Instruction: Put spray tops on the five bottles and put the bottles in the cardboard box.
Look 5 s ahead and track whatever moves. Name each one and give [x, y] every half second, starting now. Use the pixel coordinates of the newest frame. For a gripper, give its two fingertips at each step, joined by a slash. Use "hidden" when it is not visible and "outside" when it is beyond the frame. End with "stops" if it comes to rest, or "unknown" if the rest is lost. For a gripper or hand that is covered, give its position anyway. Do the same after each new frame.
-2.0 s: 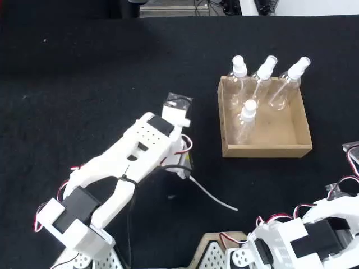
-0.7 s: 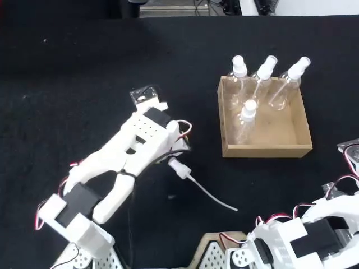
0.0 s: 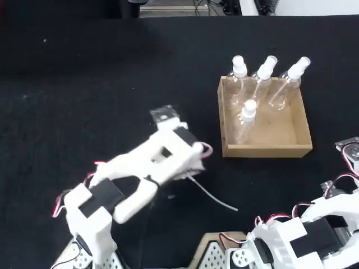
white spray top with tube: [191, 178] [191, 178] [176, 191] [152, 169] [159, 134] [155, 103] [150, 71] [161, 53] [184, 64] [190, 90] [197, 111]
clear plastic bottle: [337, 203] [337, 203] [337, 203] [326, 192] [309, 170] [265, 156] [220, 142] [194, 135] [195, 136] [195, 136] [201, 138]
left gripper: [174, 174]/[190, 163] [172, 173]/[183, 164] [169, 169]/[181, 169] [155, 145]/[167, 149] [164, 109]/[179, 113] [151, 75]/[171, 79] [138, 42]/[163, 44] [144, 25]/[173, 28] [173, 39]/[199, 45] [177, 67]/[202, 75] [156, 82]/[186, 92]
right gripper: [326, 210]/[349, 197] [326, 210]/[349, 197] [326, 210]/[349, 197] [314, 196]/[337, 184] [296, 172]/[320, 160] [249, 156]/[276, 145] [202, 140]/[232, 129] [175, 131]/[206, 120] [175, 132]/[206, 120] [175, 132]/[206, 120] [182, 132]/[214, 120]

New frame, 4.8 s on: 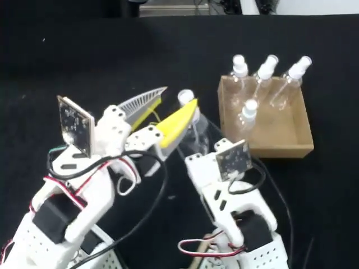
white spray top with tube: [190, 111] [208, 111] [313, 108] hidden hidden hidden hidden hidden hidden hidden hidden
clear plastic bottle: [195, 136] [210, 141] [307, 141] hidden hidden hidden hidden hidden hidden hidden hidden
left gripper: [167, 87]/[197, 99] [139, 76]/[169, 82] [100, 95]/[127, 94] [110, 112]/[134, 111] [115, 124]/[136, 121] [116, 124]/[136, 120] [116, 122]/[136, 117] stops
right gripper: [175, 132]/[206, 120] [192, 132]/[225, 120] [293, 128]/[324, 133] outside outside outside outside outside outside outside outside

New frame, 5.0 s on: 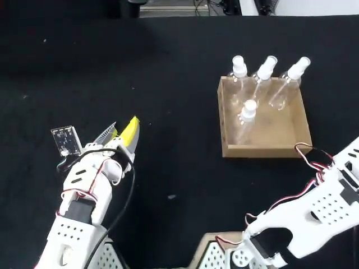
white spray top with tube: hidden hidden hidden hidden hidden [320, 79] [314, 85] [304, 96] [300, 99] [303, 100] [299, 101]
clear plastic bottle: hidden hidden hidden hidden hidden [306, 104] [302, 109] [294, 118] [291, 119] stops
right gripper: outside outside outside outside outside [298, 86]/[324, 92] [294, 91]/[319, 97] [286, 99]/[310, 105] [284, 101]/[308, 107] [286, 102]/[312, 110] [284, 102]/[313, 111]

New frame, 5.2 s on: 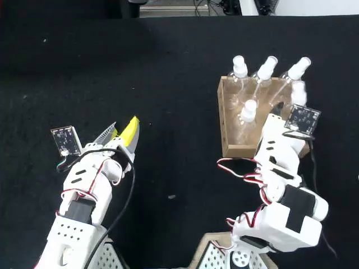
white spray top with tube: [297, 101] [289, 109] [300, 104] [301, 110] [300, 112] stops
clear plastic bottle: [289, 121] [286, 124] [290, 124] [290, 127] stops
left gripper: [116, 122]/[135, 116] [116, 122]/[135, 116] [116, 122]/[135, 116] [116, 122]/[135, 116] [116, 122]/[135, 116] [116, 122]/[134, 116] [117, 121]/[129, 119] [117, 122]/[122, 121] [106, 142]/[110, 142] [91, 168]/[96, 168] [90, 183]/[94, 183]
right gripper: [282, 102]/[313, 111] [280, 101]/[315, 113] [280, 102]/[315, 114] [281, 103]/[316, 115] [281, 105]/[317, 117] [282, 110]/[316, 122] [291, 129]/[310, 136] [280, 150]/[290, 152] [267, 157]/[274, 158] [254, 161]/[259, 161] [195, 182]/[199, 180]

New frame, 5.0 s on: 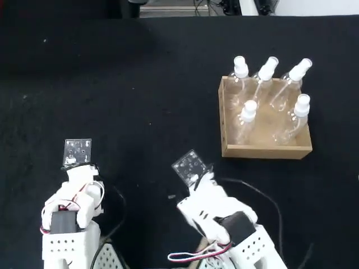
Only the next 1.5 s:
left gripper: [90, 183]/[94, 183] [81, 186]/[85, 185] stops
right gripper: [195, 182]/[199, 180] [220, 175]/[224, 174] stops

